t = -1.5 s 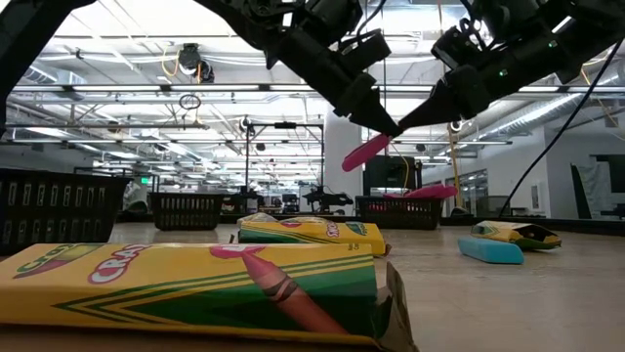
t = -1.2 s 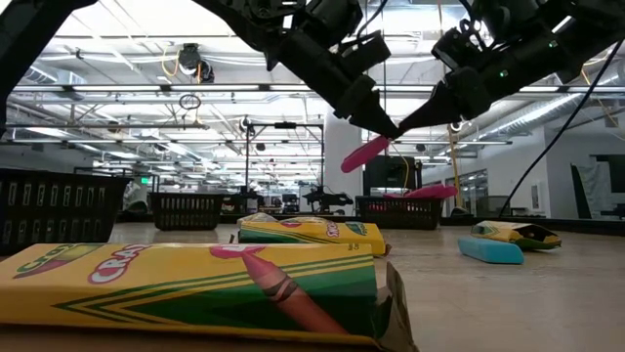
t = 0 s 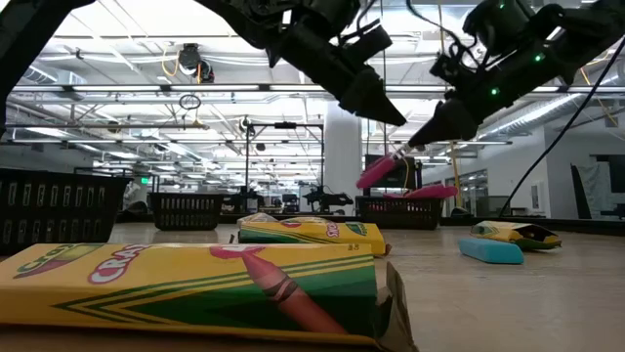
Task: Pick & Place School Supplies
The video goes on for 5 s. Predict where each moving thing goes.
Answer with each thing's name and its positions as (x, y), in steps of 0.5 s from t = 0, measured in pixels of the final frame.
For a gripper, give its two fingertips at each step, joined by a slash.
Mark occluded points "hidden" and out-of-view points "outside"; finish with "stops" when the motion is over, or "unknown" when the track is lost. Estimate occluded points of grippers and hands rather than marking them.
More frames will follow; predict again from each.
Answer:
pink-handled scissors: (384, 167) (391, 179) (398, 191) (403, 192) stops
robot's left gripper: (401, 118)/(403, 120) (385, 111)/(386, 111) (358, 53)/(357, 52) (324, 32)/(323, 31) (306, 14)/(305, 12) (256, 59)/(254, 57) (221, 78)/(219, 75) (228, 72)/(225, 69) (224, 90)/(221, 87) (225, 82)/(222, 78) (222, 54)/(218, 50)
robot's right gripper: (411, 141)/(411, 140) (418, 150)/(419, 148) (421, 175)/(423, 175) (418, 169)/(427, 165) (415, 137)/(424, 135) (428, 126)/(426, 130) (391, 79)/(384, 85) (353, 99)/(354, 104) (454, 168)/(449, 169) (491, 167)/(494, 174) (493, 171)/(509, 180)

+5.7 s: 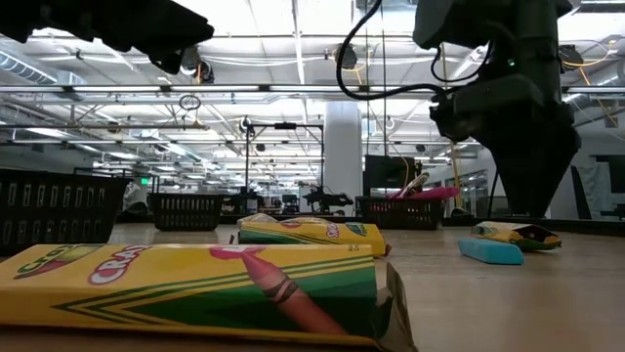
yellow and green crayon box: (516, 235) (507, 236) (485, 239) (429, 234) (420, 231) (392, 212) (343, 171) (291, 126) (277, 107) (272, 94) (269, 86)
robot's left gripper: (212, 28)/(207, 22) (202, 11)/(195, 4) (203, 12)/(196, 5) (203, 12)/(197, 5) (203, 12)/(197, 6) (205, 18)/(200, 12) (216, 43)/(212, 38) (238, 66)/(237, 62) (232, 85)/(235, 72) (253, 97)/(256, 84) (265, 83)/(266, 68)
robot's right gripper: (522, 213)/(539, 215) (506, 234)/(529, 238) (471, 232)/(495, 243) (412, 217)/(434, 230) (413, 247)/(432, 255) (400, 238)/(404, 239) (349, 191)/(352, 194) (282, 122)/(285, 124) (269, 101)/(272, 103) (268, 94)/(270, 96) (263, 80)/(265, 83)

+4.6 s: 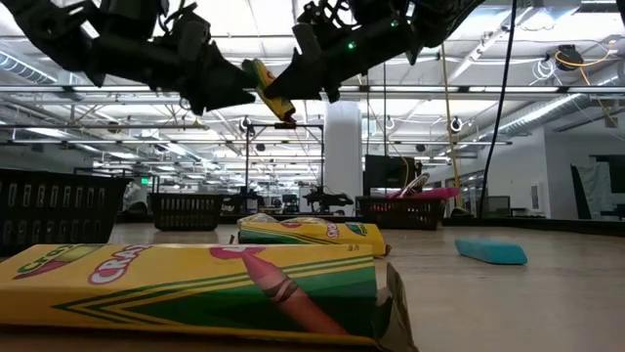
yellow and green crayon box: (270, 91) (269, 85) (268, 80) (267, 75) (262, 80) (237, 110) (208, 151) (198, 174) (194, 181) (190, 184) (188, 207)
robot's left gripper: (257, 95)/(260, 81) (267, 81)/(268, 67) (270, 68)/(270, 65) (269, 65)/(269, 63) (266, 70)/(267, 69) (234, 102)/(234, 101) (210, 148)/(211, 147) (199, 176)/(200, 175) (194, 182)/(202, 174) (194, 176)/(207, 160) (190, 156)/(203, 141)
robot's right gripper: (267, 92)/(270, 94) (263, 80)/(265, 83) (263, 79)/(265, 82) (262, 77)/(265, 81) (261, 75)/(265, 81) (270, 102)/(280, 112) (275, 101)/(283, 111) (322, 71)/(327, 84) (351, 61)/(354, 77) stops

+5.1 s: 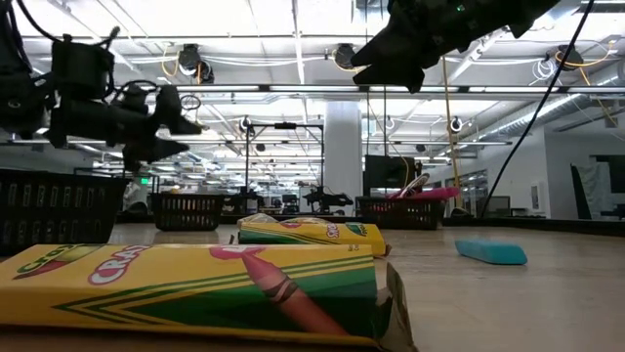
small yellow crayon box: (301, 224) (301, 224) (302, 224) (302, 223) (302, 223) (297, 222) (294, 201) (281, 125) (261, 69) (259, 54) (259, 54)
crumpled crayon box: (258, 225) (258, 225) (258, 225) (258, 225) (258, 225) (253, 225) (243, 226) stops
robot's left gripper: (191, 145)/(204, 129) (236, 79)/(226, 56) (220, 40)/(189, 11) outside outside outside (193, 11)/outside (204, 47)/(193, 29) (219, 57)/(217, 38) (240, 60)/(238, 40) (262, 48)/(261, 31)
robot's right gripper: (352, 61)/(354, 78) (352, 124)/(353, 138) (315, 176)/(321, 188) (302, 184)/(314, 197) (289, 220)/(303, 230) (293, 242)/(304, 247) (300, 239)/(302, 240) (280, 133)/(282, 135) (257, 77)/(259, 80) (252, 61)/(254, 64) (251, 58)/(253, 61)

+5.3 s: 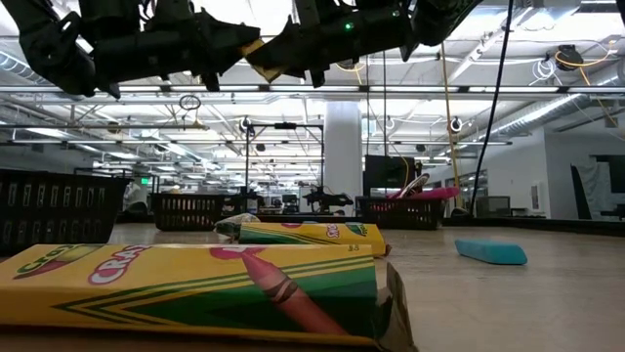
small yellow crayon box: (260, 56) (259, 66) (259, 92) (222, 111) (196, 152) (192, 179) (191, 198) hidden hidden hidden hidden
robot's left gripper: (261, 39)/(261, 34) (262, 43)/(261, 38) (262, 74)/(262, 71) (224, 93)/(225, 90) (203, 136)/(204, 134) (201, 167)/(203, 164) (198, 182)/(204, 177) (203, 156)/(213, 145) (230, 106)/(231, 91) (232, 95)/(231, 79) (232, 90)/(231, 73)
robot's right gripper: (250, 56)/(252, 59) (250, 56)/(253, 61) (254, 75)/(265, 87) (317, 85)/(323, 95) (402, 59)/(398, 73) (407, 61)/(402, 75) (407, 61)/(402, 75) (407, 64)/(402, 78) (371, 115)/(358, 132) (345, 199)/(328, 206) (327, 211)/(316, 215)

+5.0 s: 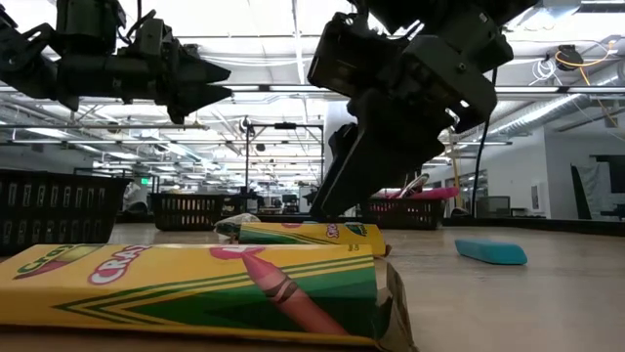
yellow and green crayon box: (311, 239) (309, 236) (306, 233) (303, 230) (290, 192) (271, 166) (260, 143) (255, 133) stops
black plastic basket: (186, 211) (186, 211) (186, 211) (186, 211) (186, 211) (186, 211) (186, 211) (186, 211) (185, 206) (182, 200) (180, 194)
robot's left gripper: (232, 90)/(231, 73) (232, 89)/(231, 72) (232, 88)/(231, 72) (232, 92)/(231, 75) (232, 92)/(231, 76) (230, 113)/(229, 100) (221, 122)/(223, 110) (198, 151)/(209, 142) (186, 154)/(190, 152) (166, 180)/(167, 180) (173, 212)/(173, 212)
robot's right gripper: (327, 211)/(316, 215) (331, 248)/(320, 247) (320, 256)/(314, 253) (316, 254)/(315, 253) (307, 208)/(306, 209) (271, 167)/(271, 167) (270, 153)/(271, 153) (258, 134)/(259, 135) (256, 134)/(257, 134) (257, 137)/(257, 138) (258, 141)/(259, 141)

